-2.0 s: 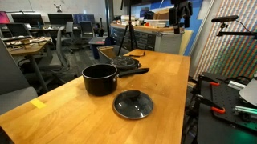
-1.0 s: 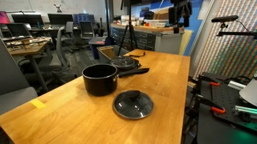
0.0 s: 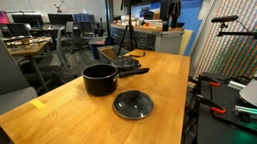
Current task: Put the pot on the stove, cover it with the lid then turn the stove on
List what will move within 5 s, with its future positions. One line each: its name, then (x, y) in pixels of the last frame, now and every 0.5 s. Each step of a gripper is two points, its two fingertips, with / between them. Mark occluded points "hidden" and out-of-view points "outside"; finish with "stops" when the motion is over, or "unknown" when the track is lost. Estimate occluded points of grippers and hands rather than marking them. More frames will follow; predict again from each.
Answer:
black saucepan: (103, 79) (103, 79) (103, 79) (103, 79) (103, 79) (103, 79) (103, 79) (103, 79) (102, 80) (101, 79) (98, 74)
gripper: (173, 28)/(166, 31) (173, 27)/(171, 29) (179, 20)/(185, 16) (162, 30)/(164, 30) (146, 53)/(146, 60) (139, 54)/(138, 61) (132, 65)/(130, 73) (129, 71)/(126, 81) (139, 76)/(139, 82) (134, 78)/(133, 79) (123, 63)/(123, 64)

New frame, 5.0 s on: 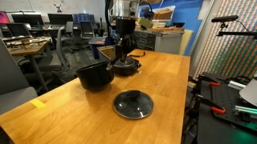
black saucepan: (98, 74) (101, 43) (109, 43) (117, 47) (126, 50) (124, 51) (124, 52) stops
gripper: (123, 63)/(123, 64) (125, 38)/(124, 38) (134, 32)/(134, 32) (141, 36)/(140, 36) (144, 45)/(144, 46) (144, 47)/(144, 47) (145, 48)/(145, 48) (148, 47)/(145, 50) (148, 47)/(146, 49) (149, 48)/(148, 49) (149, 42)/(146, 45)

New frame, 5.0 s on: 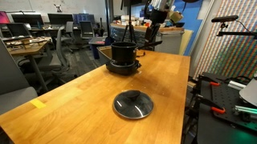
gripper: (149, 42)/(146, 45) (159, 29)/(156, 34) (170, 32)/(176, 40) (182, 35)/(196, 42) (193, 23)/(219, 24) (178, 31)/(201, 37) (155, 67)/(178, 79) (151, 70)/(172, 83) (139, 70)/(154, 81) (133, 81)/(148, 91) (132, 91)/(146, 100)

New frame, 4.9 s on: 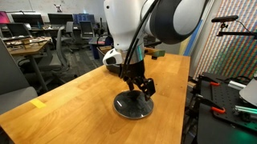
glass lid with black knob: (133, 104) (133, 106) (129, 93) (123, 66) (120, 49) (119, 35) (119, 31) (110, 34) (109, 34) (121, 29) (128, 33)
gripper: (132, 90)/(147, 99) (132, 96)/(139, 101) (128, 93)/(133, 96) (123, 48)/(128, 51) (119, 33)/(123, 37) (121, 29)/(124, 31) (120, 26)/(123, 28) (113, 31)/(114, 32) (113, 31)/(113, 32) (124, 25)/(125, 26) (131, 30)/(131, 30)

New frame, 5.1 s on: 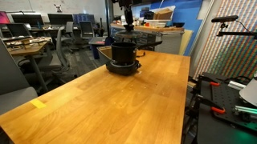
glass lid with black knob: (128, 34) (128, 36) (127, 38) (126, 37) (126, 36) (127, 34) (127, 33) (126, 33) (125, 37) (124, 42) (124, 42)
gripper: (131, 30)/(132, 31) (129, 33)/(130, 34) (128, 35)/(129, 36) (128, 35)/(129, 35) (128, 32)/(128, 33) (131, 30)/(131, 31) (130, 29)/(131, 30) (129, 28)/(129, 29) (126, 27)/(126, 29) (126, 25)/(126, 26) (127, 24)/(127, 26)

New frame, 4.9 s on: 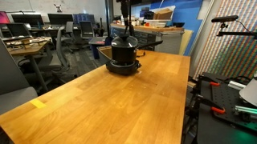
gripper: (127, 24)/(127, 26) (126, 26)/(125, 29) (127, 29)/(126, 32) (128, 32)/(128, 35) (127, 38)/(127, 41) (127, 38)/(127, 40) (127, 36)/(127, 38) (127, 35)/(127, 35) (127, 39)/(127, 39) (126, 38)/(126, 38) (129, 35)/(129, 35)

